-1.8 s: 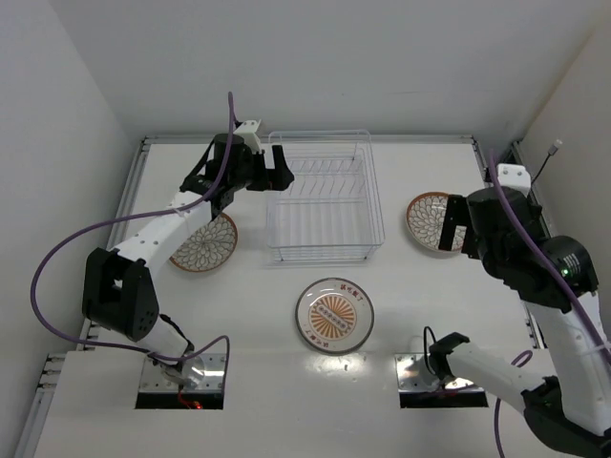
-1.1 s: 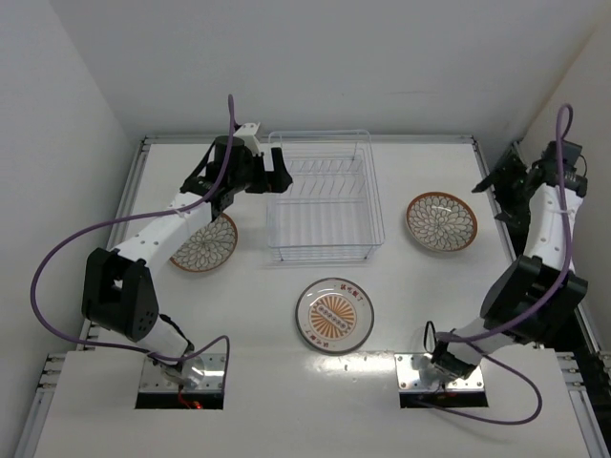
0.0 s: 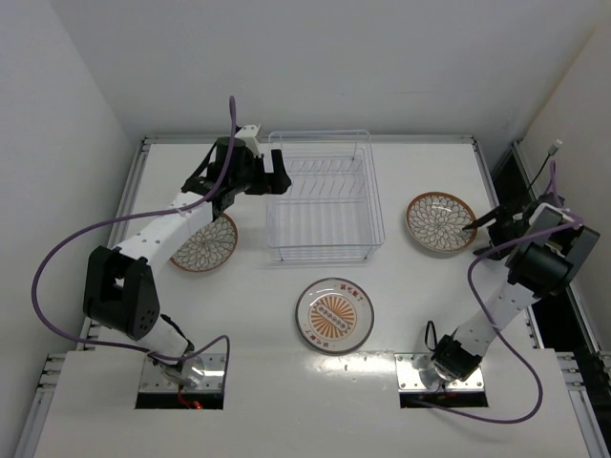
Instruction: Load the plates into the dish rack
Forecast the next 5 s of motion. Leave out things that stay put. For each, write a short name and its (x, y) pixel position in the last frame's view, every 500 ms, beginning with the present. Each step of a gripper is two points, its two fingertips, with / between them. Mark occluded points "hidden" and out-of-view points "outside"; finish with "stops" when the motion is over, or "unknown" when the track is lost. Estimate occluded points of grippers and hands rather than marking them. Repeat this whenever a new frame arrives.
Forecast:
floral plate with brown rim: (441, 222) (436, 220) (440, 186) (405, 164) (377, 151) (370, 153) (365, 155) (359, 158) (355, 166) stops
robot's right gripper: (464, 230)/(473, 250) (456, 231)/(458, 234) (460, 204)/(460, 204) (433, 127)/(434, 127) (399, 144)/(399, 144) (389, 145)/(390, 145) (377, 147)/(378, 147) (365, 153)/(366, 153) (356, 165)/(358, 165) (350, 175)/(360, 174) (352, 164)/(370, 163)

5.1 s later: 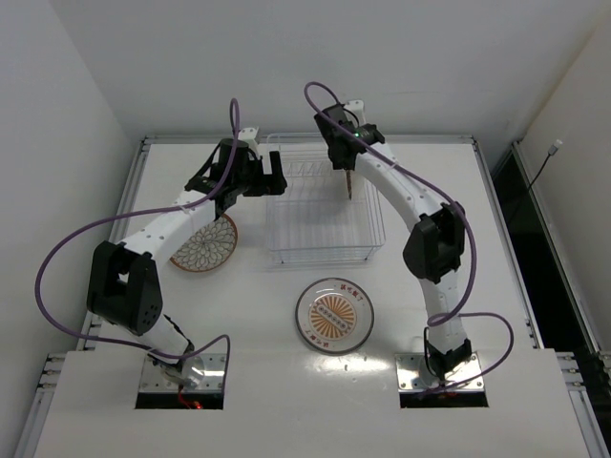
orange sunburst plate: (334, 315) (334, 315) (334, 315) (334, 315) (334, 315) (334, 315) (334, 315) (331, 311) (332, 301) (340, 294) (355, 291)
robot's right gripper: (353, 162)/(372, 161) (359, 169)/(379, 168) (367, 159)/(391, 159) (380, 236)/(398, 240) (367, 295)/(378, 305) (369, 307)/(381, 318) (368, 315)/(379, 323) (365, 312)/(370, 316) (364, 310)/(365, 310) (371, 292)/(371, 292) (386, 282)/(386, 282)

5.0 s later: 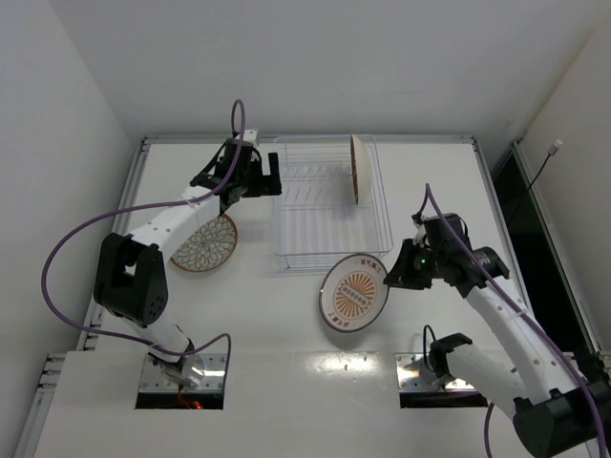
orange sunburst plate: (354, 292) (364, 269) (362, 209) (351, 168) (341, 153) (342, 148) (345, 150) (343, 161) (338, 171) (341, 171) (345, 171)
robot's right gripper: (386, 282)/(386, 282) (398, 260)/(398, 260) (396, 202)/(396, 202) (375, 150)/(375, 150) (356, 146)/(356, 146) (357, 138)/(357, 138) (347, 136)/(347, 136) (343, 146)/(343, 146) (340, 157)/(340, 157) (346, 163)/(350, 161) (334, 142)/(370, 134)

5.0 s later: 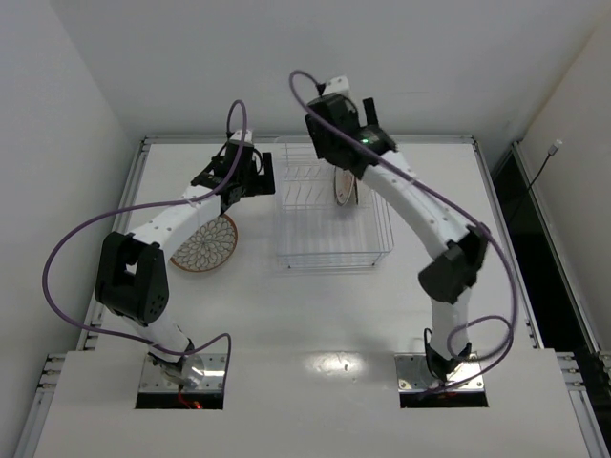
floral plate with brown rim: (203, 241) (203, 241) (203, 241) (203, 241) (191, 243) (221, 193) (271, 121) (316, 149) (328, 149) (323, 163) (322, 166)
robot's left gripper: (237, 186)/(269, 184) (209, 192)/(242, 189) (209, 229)/(241, 230) (214, 244)/(240, 247) (216, 249)/(217, 250) (239, 191)/(240, 191) (277, 108)/(277, 108) (328, 138)/(328, 138) (332, 132)/(332, 132) (326, 145)/(326, 145) (325, 150)/(325, 149)
robot's right gripper: (334, 142)/(370, 134) (351, 241)/(384, 233) (343, 262)/(372, 249) (345, 271)/(372, 257) (342, 271)/(370, 257) (349, 293)/(376, 284) (353, 292)/(380, 289) (362, 287)/(389, 284) stops

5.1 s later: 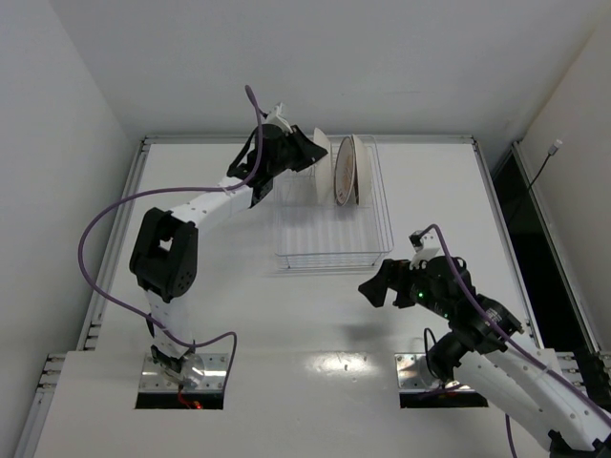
floral plate with brown rim: (323, 165) (322, 163) (322, 160) (316, 147) (314, 149) (310, 156) (309, 162) (310, 162) (311, 161) (309, 164) (310, 170)
robot's left gripper: (325, 150)/(325, 149) (324, 150)/(324, 150) (323, 144)/(324, 144) (315, 123)/(315, 123) (312, 129)/(312, 129) (309, 136)/(309, 136) (309, 146)/(310, 146) (312, 142)/(312, 142) (313, 144)/(314, 144) (310, 147)/(310, 147) (310, 153)/(310, 153)

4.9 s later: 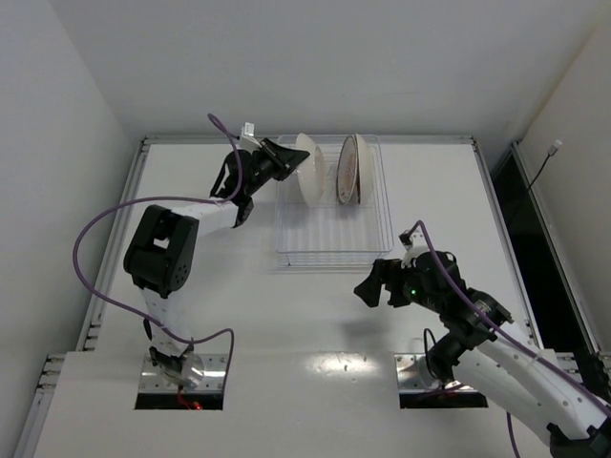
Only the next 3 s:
robot's left gripper: (310, 153)/(310, 153) (311, 155)/(311, 155) (321, 158)/(322, 158) (316, 153)/(341, 146) (317, 153)/(343, 147) (316, 151)/(339, 147) (309, 162)/(332, 160)
robot's right gripper: (355, 290)/(382, 287) (355, 290)/(382, 287) (355, 291)/(382, 287) (355, 291)/(382, 287) (367, 259)/(397, 252) (372, 256)/(405, 250) (383, 248)/(417, 243)

